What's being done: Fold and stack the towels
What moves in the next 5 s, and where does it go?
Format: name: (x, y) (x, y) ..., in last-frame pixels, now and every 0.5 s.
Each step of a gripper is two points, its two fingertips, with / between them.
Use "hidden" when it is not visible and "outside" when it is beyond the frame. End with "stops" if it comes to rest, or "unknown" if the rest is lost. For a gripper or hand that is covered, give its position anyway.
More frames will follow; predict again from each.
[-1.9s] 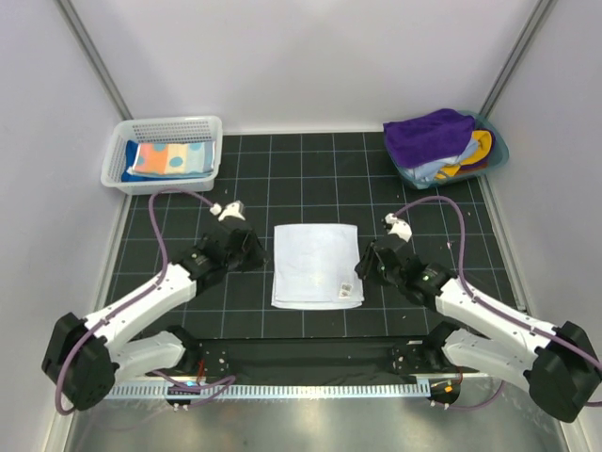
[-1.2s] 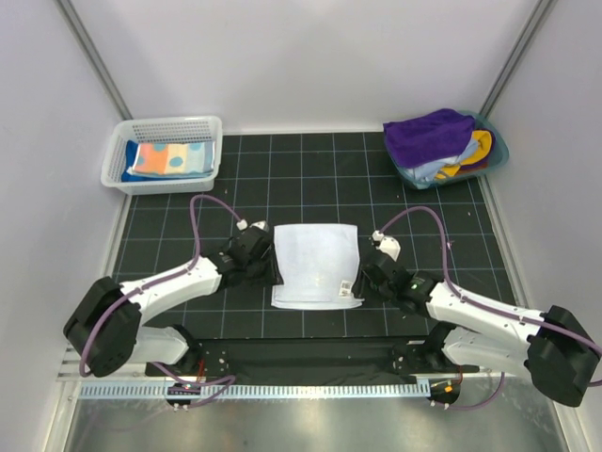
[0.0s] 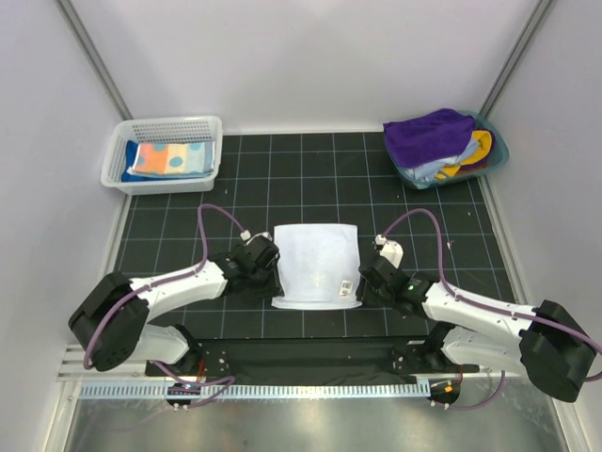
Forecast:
robot's left gripper: (277, 294)/(283, 293) (279, 293)/(281, 293) (281, 290)/(282, 290) (281, 289)/(282, 288) (279, 276)/(281, 275) (275, 273)/(277, 272) (273, 283)/(274, 283) (270, 301)/(278, 299) (267, 252)/(281, 248) (261, 234)/(272, 231) (266, 226)/(277, 223)
robot's right gripper: (358, 293)/(370, 294) (360, 293)/(367, 294) (358, 293)/(367, 294) (362, 293)/(363, 293) (362, 283)/(362, 284) (360, 279)/(361, 279) (358, 286)/(358, 286) (359, 300)/(368, 301) (350, 261)/(365, 263) (350, 233)/(362, 235) (351, 230)/(362, 231)

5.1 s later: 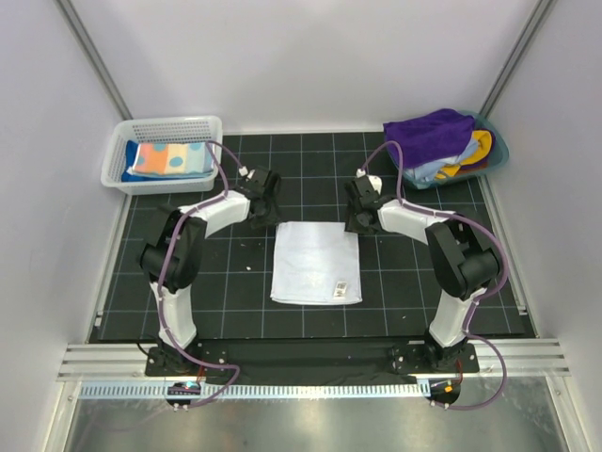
white towel: (316, 264) (317, 260) (317, 258) (317, 257) (318, 257) (319, 256) (319, 256) (320, 254) (319, 252) (314, 247) (310, 233)
robot's left gripper: (266, 226)/(277, 223) (258, 214)/(272, 209) (267, 228)/(279, 225) (265, 221)/(277, 218) (267, 218)/(278, 216) (267, 216)/(281, 213) (265, 222)/(279, 218) (270, 224)/(283, 221) (274, 220)/(278, 219) (275, 211)/(275, 211) (273, 192)/(273, 192)
robot's right gripper: (351, 229)/(363, 230) (347, 224)/(358, 225) (345, 219)/(356, 221) (346, 220)/(355, 221) (348, 219)/(359, 220) (352, 220)/(358, 220) (353, 220)/(357, 220) (351, 217)/(355, 217) (350, 216)/(353, 216) (349, 214)/(350, 214) (348, 197)/(349, 197)

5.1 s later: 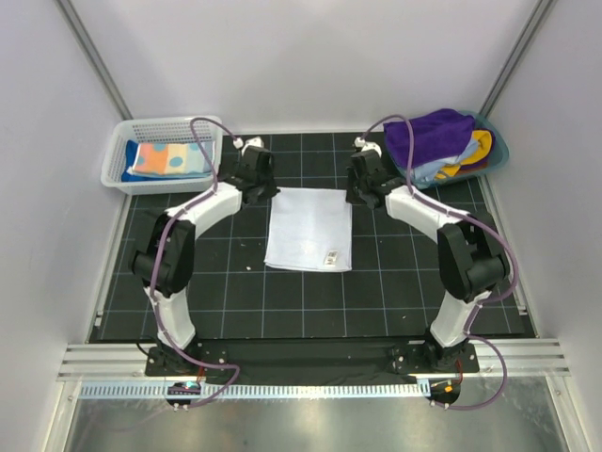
white towel: (309, 230) (308, 241) (308, 247) (309, 250) stops
robot's left gripper: (273, 190)/(273, 190) (267, 216)/(267, 216) (267, 232)/(267, 232) (266, 232)/(266, 232) (267, 247)/(269, 247) (257, 238)/(268, 234) (273, 252)/(280, 250) (272, 259)/(278, 257) stops
robot's right gripper: (349, 195)/(350, 195) (346, 220)/(347, 220) (350, 240)/(351, 240) (348, 240)/(349, 240) (350, 260)/(353, 260) (349, 253)/(358, 254) (336, 267)/(344, 267) (338, 277)/(346, 277) (307, 261)/(315, 261) (330, 285)/(338, 285) (308, 266)/(316, 266)

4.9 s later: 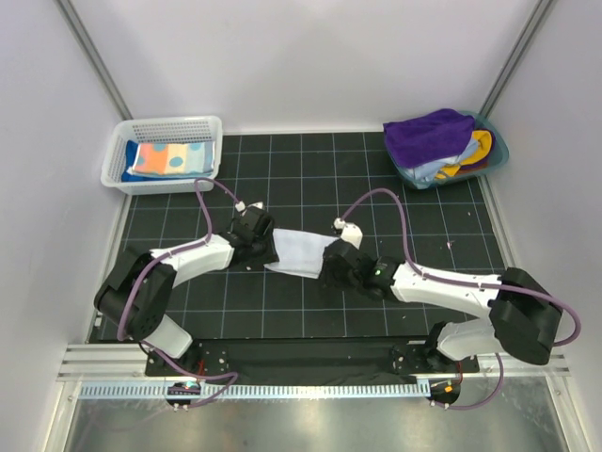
white towel: (309, 254) (309, 254) (309, 254) (309, 254) (309, 254) (308, 254) (307, 254) (307, 253) (307, 252) (307, 248) (283, 204)
robot's left gripper: (271, 260)/(277, 258) (272, 260)/(278, 258) (272, 260)/(278, 259) (272, 260)/(277, 259) (272, 260)/(277, 259) (271, 260)/(276, 259) (257, 233)/(272, 230) (262, 254)/(282, 250) (269, 251)/(281, 249) (277, 242)/(277, 242) (252, 189)/(252, 189)
robot's right gripper: (319, 279)/(327, 279) (304, 267)/(311, 267) (328, 280)/(335, 280) (340, 282)/(346, 283) (327, 264)/(334, 264) (340, 269)/(345, 270) (340, 267)/(345, 268) (339, 265)/(344, 265) (338, 264)/(343, 265) (333, 264)/(345, 265) (340, 257)/(353, 257)

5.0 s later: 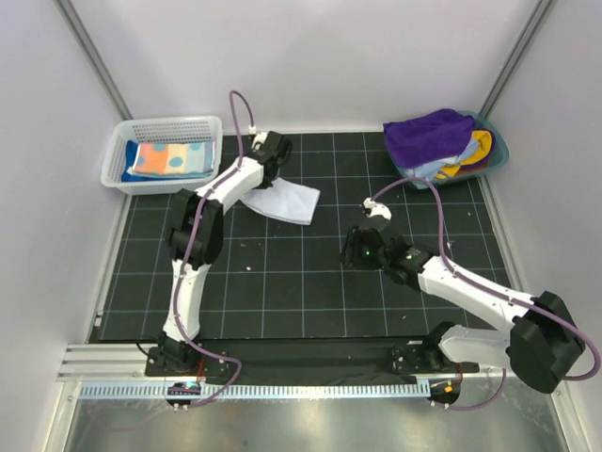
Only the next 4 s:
white towel: (280, 200) (244, 170) (212, 158) (202, 147) (183, 148) (179, 148) (176, 149) (174, 150) (172, 152)
robot's left gripper: (250, 186)/(250, 186) (213, 152)/(213, 152) (179, 150)/(179, 150) (172, 148)/(172, 148) (145, 146)/(147, 145) (140, 159)/(159, 151) (147, 165)/(169, 153) (181, 176)/(203, 163) (238, 195)/(267, 187)
robot's right gripper: (341, 257)/(354, 258) (353, 275)/(366, 275) (357, 281)/(370, 282) (357, 286)/(370, 286) (354, 282)/(366, 282) (354, 281)/(366, 281) (356, 283)/(369, 283) (357, 281)/(370, 281) (363, 275)/(378, 276)

